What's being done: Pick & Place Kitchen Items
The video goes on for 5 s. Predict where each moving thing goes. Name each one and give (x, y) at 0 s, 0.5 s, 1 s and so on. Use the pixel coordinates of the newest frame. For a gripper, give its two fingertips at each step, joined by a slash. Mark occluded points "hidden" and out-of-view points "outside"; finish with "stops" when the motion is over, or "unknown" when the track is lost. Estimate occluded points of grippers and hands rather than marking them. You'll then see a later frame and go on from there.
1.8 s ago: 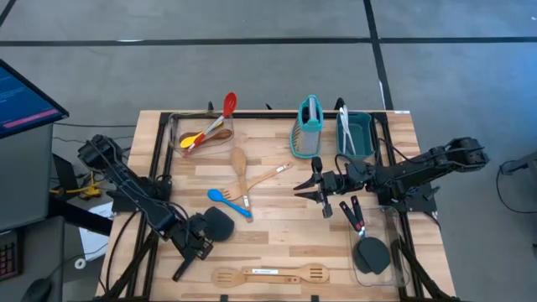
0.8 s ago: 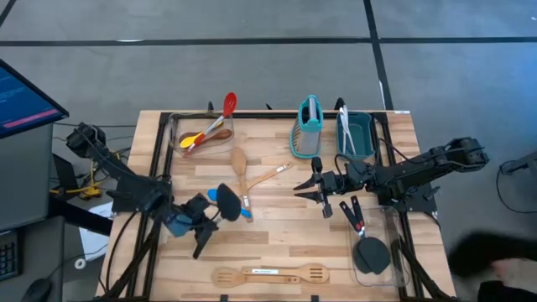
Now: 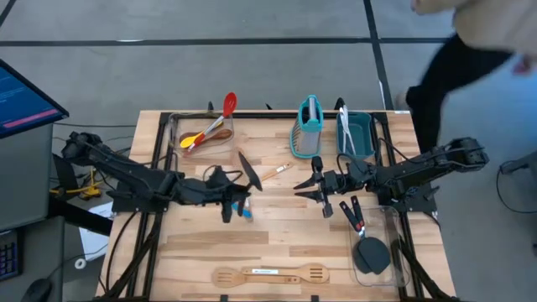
black spatula: (247, 181) (253, 176) (260, 172) (266, 167) (268, 170) (271, 174) (271, 174) (272, 173) (288, 173) (323, 176) (345, 188)
robot's left gripper: (250, 190)/(250, 191) (268, 176)/(269, 177) (267, 164)/(268, 165) (267, 165)/(267, 166) (266, 172)/(267, 173) (272, 176)/(273, 177) (272, 176)/(273, 178) (267, 171)/(270, 178) (238, 189)/(237, 196) (230, 188)/(229, 193) (229, 188)/(229, 193)
robot's right gripper: (294, 193)/(293, 189) (294, 184)/(294, 180) (289, 183)/(289, 178) (271, 179)/(275, 165) (271, 179)/(275, 165) (273, 173)/(274, 168) (275, 167)/(275, 167) (275, 168)/(275, 168) (289, 163)/(289, 163) (331, 163)/(331, 163) (351, 171)/(351, 171)

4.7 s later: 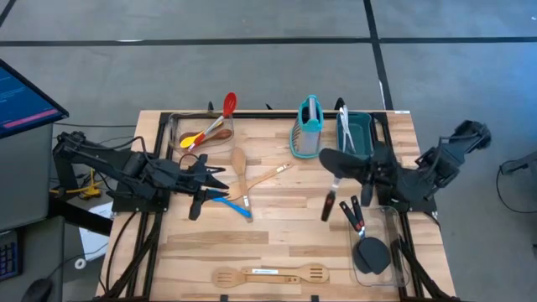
black spatula: (337, 178) (350, 195) (363, 213) (376, 231) stops
robot's right gripper: (341, 167)/(341, 167) (356, 182)/(356, 182) (371, 198)/(371, 198) (376, 212)/(376, 212) (374, 217)/(374, 217) (378, 220)/(384, 215) (386, 209)/(391, 204) (366, 169)/(367, 165) (348, 184)/(348, 183) (309, 195)/(309, 195) (275, 195)/(275, 195)

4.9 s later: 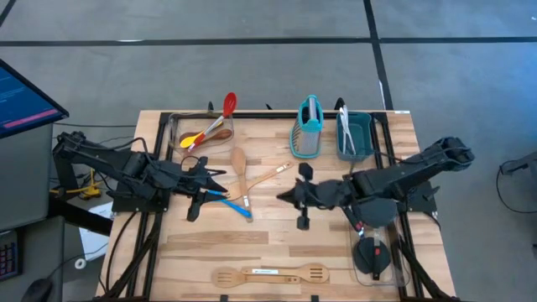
blue spoon: (227, 202) (227, 202) (227, 202) (227, 202) (227, 202) (227, 202) (228, 202) (228, 203) (228, 204) (226, 211) (225, 217)
robot's left gripper: (228, 191)/(227, 196) (225, 201)/(225, 206) (229, 205)/(228, 209) (242, 205)/(241, 209) (242, 205)/(241, 209) (241, 203)/(239, 211) (239, 200)/(236, 209) (238, 202)/(236, 211) (240, 205)/(238, 213) (239, 210)/(239, 214) (237, 223)/(237, 223)
robot's right gripper: (277, 198)/(277, 198) (269, 196)/(269, 196) (283, 190)/(283, 190) (287, 194)/(287, 194) stops

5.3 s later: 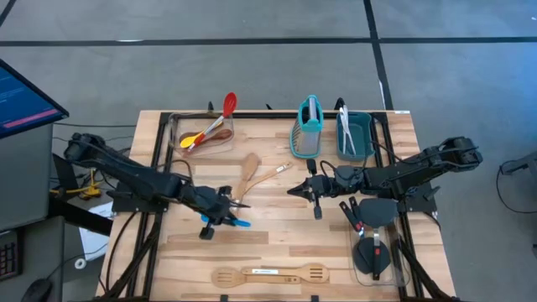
blue spoon: (224, 221) (211, 171) (203, 136) (194, 125) (192, 125) (195, 129) (194, 138) stops
robot's left gripper: (236, 223)/(236, 224) (229, 169)/(229, 170) (209, 128)/(209, 128) (202, 116)/(203, 116) (199, 119)/(200, 120) (202, 124)/(203, 124) (200, 122)/(205, 126) (212, 122)/(216, 125) (231, 147)/(231, 147) (234, 183)/(234, 183) (237, 208)/(237, 208)

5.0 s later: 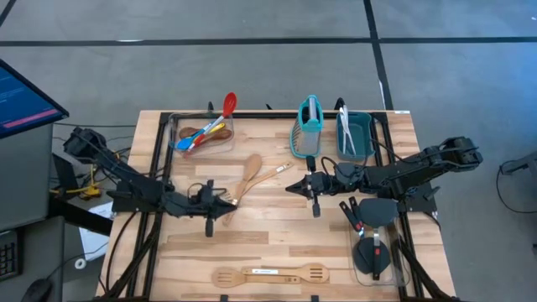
robot's left gripper: (237, 208)/(237, 208) (232, 220)/(232, 221) (227, 225)/(227, 225) (224, 220)/(224, 220) (225, 218)/(225, 218) (230, 218)/(230, 218) (230, 220)/(230, 220) (230, 220)/(230, 220) (233, 221)/(233, 221) (224, 212)/(224, 212) (222, 217)/(222, 217)

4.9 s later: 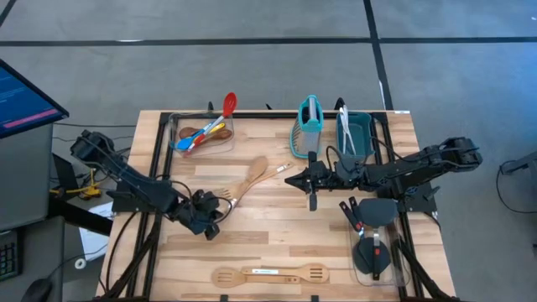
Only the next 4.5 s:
wooden fork: (254, 183) (254, 182) (254, 182) (254, 182) (254, 182) (254, 182) (252, 181) (249, 179) (246, 178) (244, 177)
robot's right gripper: (285, 180)/(285, 180) (284, 180)/(284, 180) (284, 176)/(284, 176) (276, 176)/(276, 176) (266, 175)/(269, 173) (266, 167)/(274, 166) (266, 173)/(274, 173) (260, 169)/(266, 169) (254, 170)/(259, 170) (256, 169)/(256, 169)

